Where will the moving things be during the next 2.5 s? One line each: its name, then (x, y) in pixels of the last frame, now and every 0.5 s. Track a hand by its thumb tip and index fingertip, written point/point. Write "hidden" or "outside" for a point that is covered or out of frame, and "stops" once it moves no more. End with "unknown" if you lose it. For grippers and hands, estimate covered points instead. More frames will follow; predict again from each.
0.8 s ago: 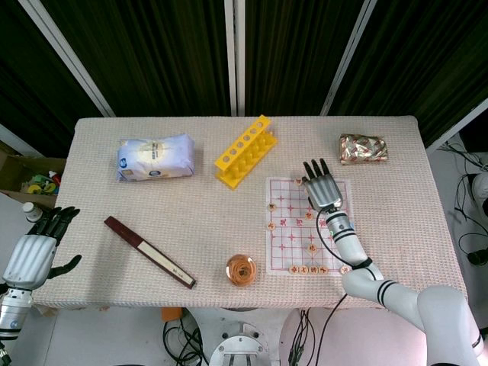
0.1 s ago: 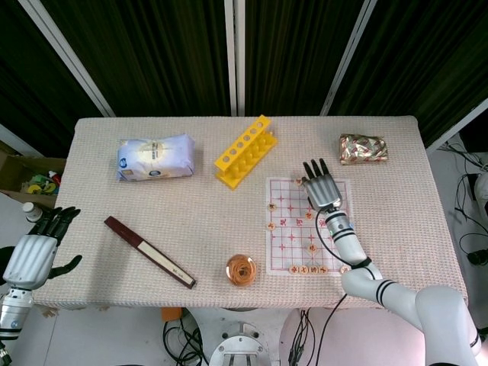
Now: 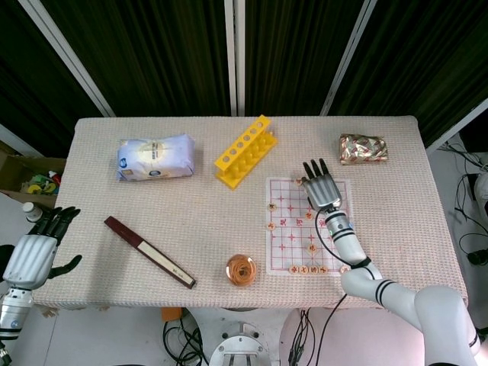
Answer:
right robot hand: (310, 189)/(303, 178) (310, 188)/(305, 173) (310, 186)/(305, 169) stops

